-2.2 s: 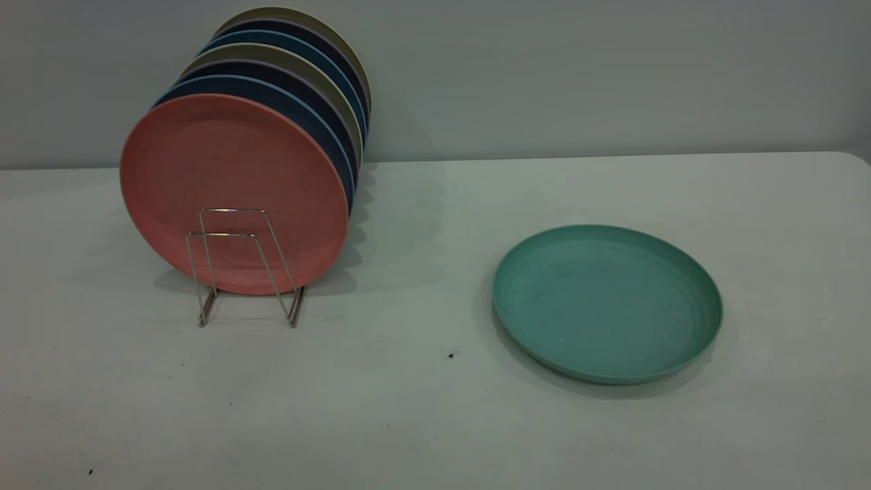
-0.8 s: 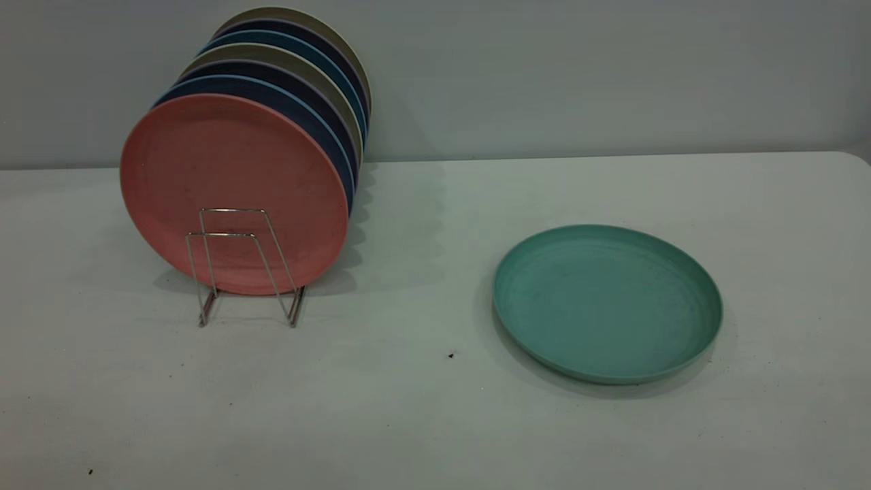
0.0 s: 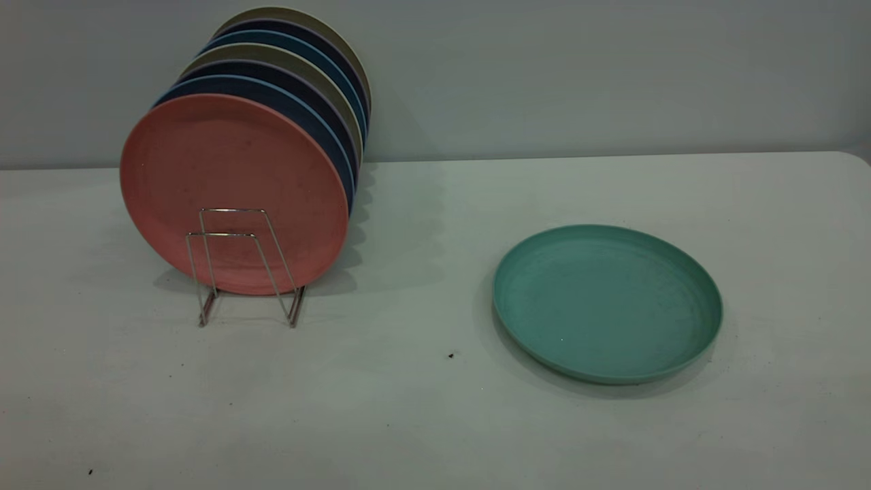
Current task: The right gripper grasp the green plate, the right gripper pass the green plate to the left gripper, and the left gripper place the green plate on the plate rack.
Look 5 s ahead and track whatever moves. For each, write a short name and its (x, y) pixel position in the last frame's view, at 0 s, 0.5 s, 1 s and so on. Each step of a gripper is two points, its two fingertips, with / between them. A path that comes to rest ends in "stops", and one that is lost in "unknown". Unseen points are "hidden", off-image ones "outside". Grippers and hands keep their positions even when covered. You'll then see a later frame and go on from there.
green plate: (607, 304) (607, 304) (607, 304) (607, 304) (607, 304) (607, 304) (607, 304) (607, 304) (607, 304) (603, 314) (599, 323)
robot's left gripper: outside outside outside outside outside outside outside outside outside outside outside/(30, 222)
robot's right gripper: outside outside outside (828, 145)/outside (737, 243)/(791, 257) (698, 270)/(742, 288) (712, 302)/(755, 316) (689, 323)/(730, 341) (684, 327)/(709, 339) (708, 333)/(709, 334) (697, 317)/(698, 317)

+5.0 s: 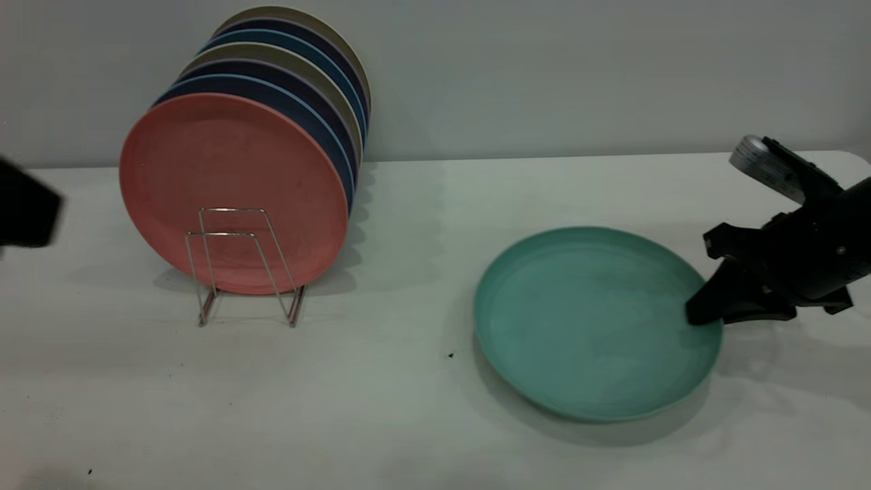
green plate: (599, 324) (529, 321) (412, 287) (308, 279) (254, 289) (254, 281) (247, 272) (227, 298) (157, 229) (114, 161) (154, 133)
robot's left gripper: outside/(48, 221) (145, 247)/(185, 221) (156, 233)/(197, 206) (152, 231)/(194, 204) (163, 205)/(177, 195) (160, 204)/(171, 197) (155, 201)/(160, 199) (143, 214)/(148, 212) (116, 114)/(119, 116) (101, 27)/(101, 34) (175, 23)/(175, 30)
robot's right gripper: (692, 317)/(693, 317) (635, 315)/(635, 316) (523, 290)/(524, 290) (439, 290)/(440, 291) (405, 294)/(406, 296) (398, 286)/(408, 298) (437, 228)/(457, 268) (531, 252)/(554, 285) (604, 279)/(635, 301) (633, 286)/(668, 302) (635, 289)/(670, 304)

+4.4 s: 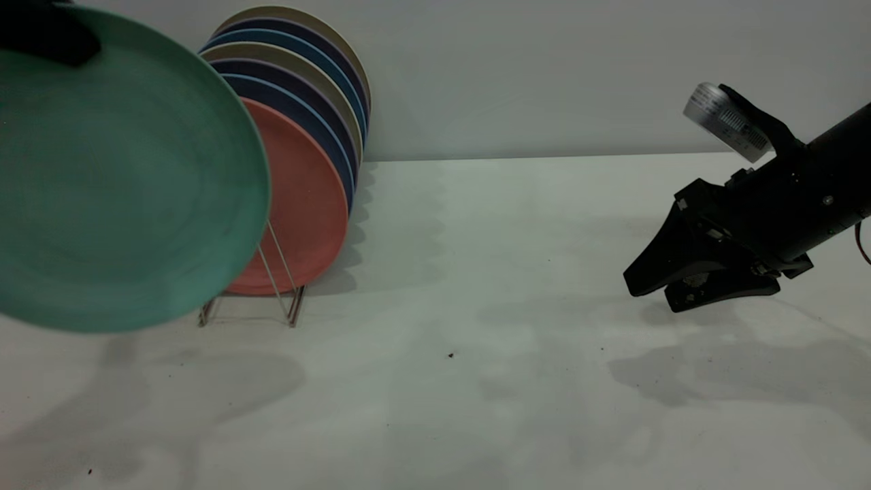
green plate: (102, 169) (143, 141) (184, 113) (159, 103) (140, 103) (136, 124) (159, 154) (184, 186) (196, 205) (210, 214) (214, 214)
robot's left gripper: (89, 41)/(90, 47) (164, 42)/(163, 48) outside/(196, 5) outside outside/(159, 6) (165, 20)/(164, 26) (196, 60)/(194, 66) (225, 100)/(224, 105) (229, 114)/(227, 121) (234, 101)/(226, 129) (234, 99)/(226, 131)

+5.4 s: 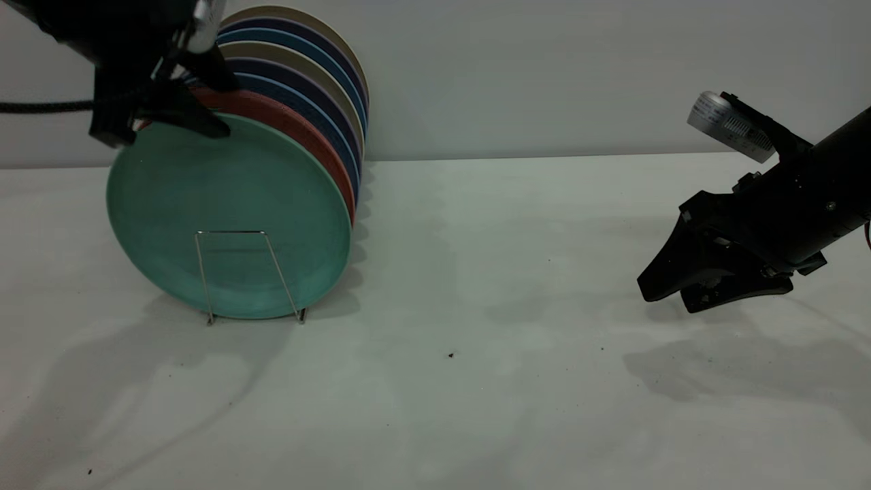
robot's left gripper: (234, 85)/(223, 128) (228, 83)/(215, 122) (159, 38)/(173, 62) outside outside outside outside outside outside outside outside
robot's right gripper: (646, 291)/(683, 302) (646, 290)/(684, 302) (643, 289)/(681, 305) (708, 264)/(755, 275) outside outside outside outside outside outside outside

